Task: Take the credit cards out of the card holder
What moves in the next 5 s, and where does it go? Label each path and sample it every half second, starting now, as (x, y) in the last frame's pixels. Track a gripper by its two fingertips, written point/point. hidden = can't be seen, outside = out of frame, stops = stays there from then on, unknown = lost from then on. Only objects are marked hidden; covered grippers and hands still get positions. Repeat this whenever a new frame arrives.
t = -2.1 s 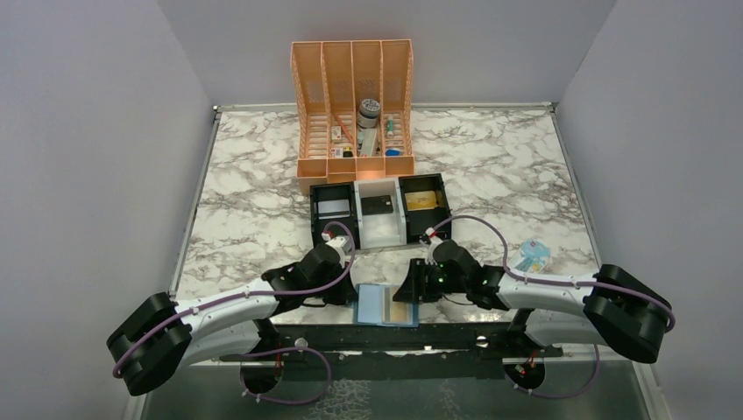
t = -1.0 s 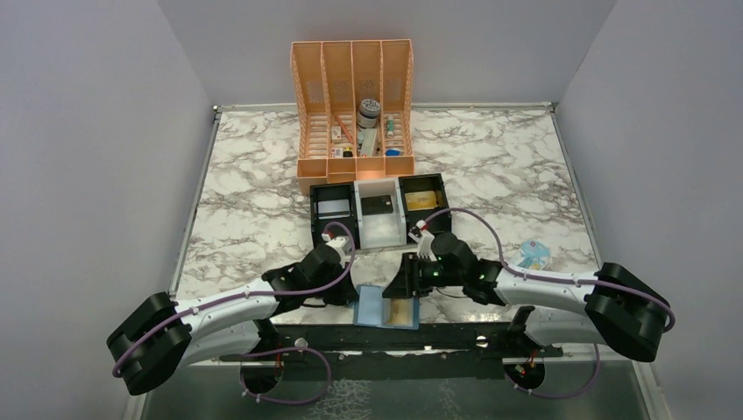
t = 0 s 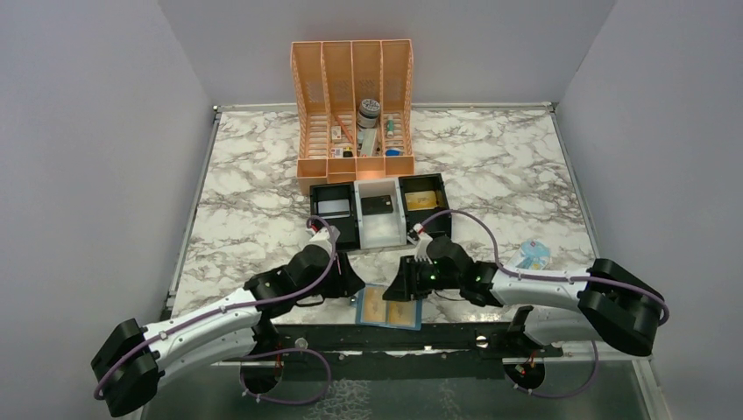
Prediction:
robot's left gripper: (352, 283)/(364, 283) (365, 297)/(372, 299) (365, 305)/(369, 306) (364, 304)/(367, 305) stops

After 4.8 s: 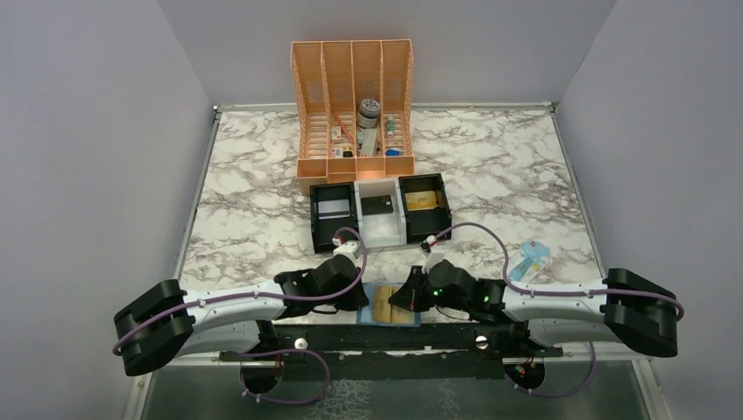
gold credit card: (383, 304) (391, 305) (392, 306) (392, 306) (396, 299) (417, 260) (444, 207) (435, 196) (426, 195) (421, 199) (420, 200)
robot's left gripper: (366, 300)/(367, 300) (362, 297)/(370, 298) (375, 304)/(383, 307) (383, 307)/(385, 308) (381, 307)/(384, 307) (368, 297)/(373, 299) (332, 254)/(360, 257) (308, 237)/(341, 238) (291, 232)/(326, 231) stops
robot's right gripper: (389, 300)/(391, 300) (401, 299)/(403, 298) (402, 301)/(403, 301) (400, 305)/(403, 305) (397, 305)/(398, 305) (420, 265)/(422, 265) (452, 207)/(453, 208) (437, 195)/(438, 194) (435, 200)/(436, 199) (430, 198)/(430, 196) (424, 194)/(425, 192)

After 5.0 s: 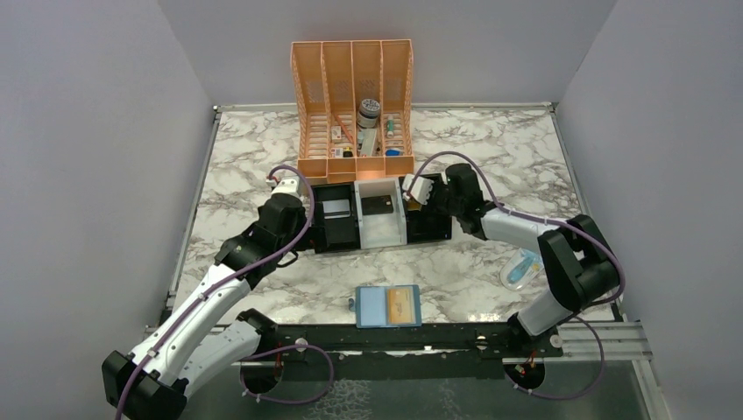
robot's left gripper: (290, 232)/(325, 230) (290, 232)/(325, 230) (290, 232)/(325, 230) (292, 234)/(327, 233) (293, 231)/(327, 231) (344, 250)/(366, 254) (376, 285)/(393, 290) (380, 294)/(393, 297) (385, 300)/(393, 302) stops
robot's right gripper: (424, 194)/(425, 192) (417, 205)/(420, 191) (417, 200)/(423, 184) (412, 193)/(433, 180) (409, 244)/(429, 239) (415, 266)/(424, 262) (410, 292)/(415, 290) (407, 301)/(411, 300) stops

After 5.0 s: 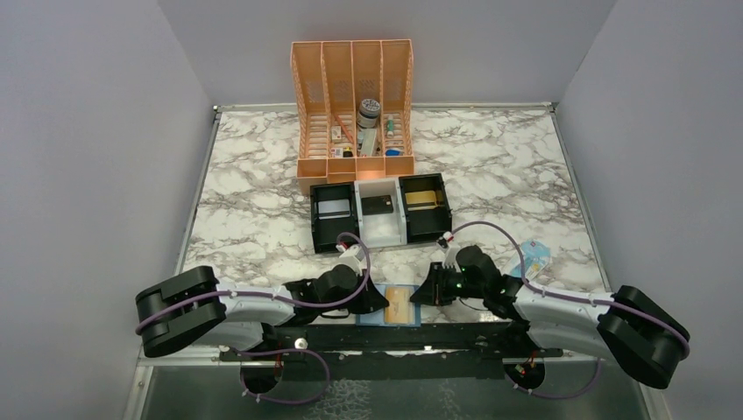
robot's left gripper: (388, 302)/(388, 302) (387, 301)/(387, 301) (384, 301)/(384, 301) (382, 299)/(382, 299) (379, 301)/(382, 301) (380, 300)/(380, 300) (377, 299)/(377, 299) (368, 296)/(374, 296) (373, 297)/(381, 296) (377, 298)/(378, 298) (374, 299)/(374, 299)
robot's right gripper: (411, 298)/(413, 298) (404, 302)/(407, 301) (402, 299)/(405, 299) (401, 296)/(406, 295) (398, 296)/(403, 295) (400, 297)/(405, 295) (393, 299)/(398, 298) stops

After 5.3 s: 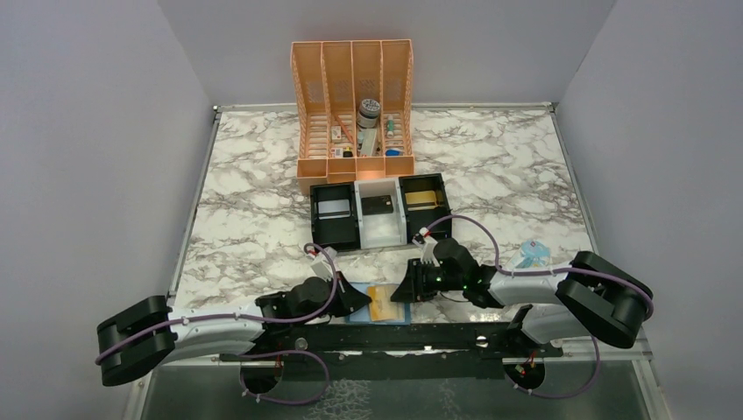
gold credit card: (381, 303) (378, 303) (375, 303) (376, 303) (376, 303) (377, 302) (367, 298) (366, 290) (375, 280) (385, 277) (388, 276)
robot's left gripper: (370, 298)/(370, 298) (364, 298)/(364, 298) (366, 297)/(368, 296) (369, 302)/(374, 301) (373, 302)/(376, 301) (374, 303)/(374, 303) (361, 294)/(361, 294) (362, 287)/(362, 287) (374, 276)/(374, 276) (382, 275)/(382, 275) (384, 275)/(384, 275)
robot's right gripper: (392, 297)/(397, 296) (391, 294)/(397, 292) (382, 300)/(388, 298) (383, 299)/(388, 298) (383, 299)/(388, 298) (383, 299)/(389, 298) (384, 297)/(390, 295) (395, 270)/(409, 265) (411, 267)/(421, 264) (406, 274)/(410, 271) (396, 274)/(397, 273)

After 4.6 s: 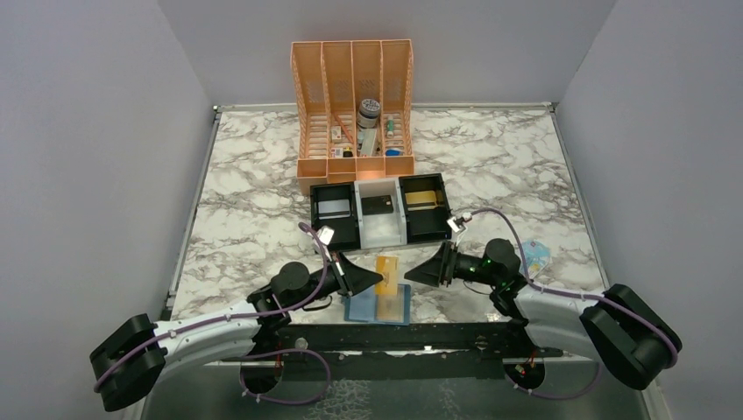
gold credit card: (387, 276) (388, 276) (388, 276) (392, 274) (412, 212) hidden hidden hidden hidden hidden (416, 204)
robot's left gripper: (382, 275)/(382, 275) (385, 275)/(385, 275) (385, 274)/(385, 274) (377, 268)/(390, 271) (344, 263)/(371, 266) (337, 268)/(365, 271) (336, 270)/(364, 274) (337, 272)/(365, 277) stops
robot's right gripper: (405, 275)/(408, 273) (394, 274)/(395, 274) (392, 276)/(392, 276) (395, 272)/(395, 272) (413, 215)/(414, 215) (426, 202)/(428, 201) (426, 197)/(427, 196) (424, 198)/(425, 196) (417, 205)/(420, 192) stops

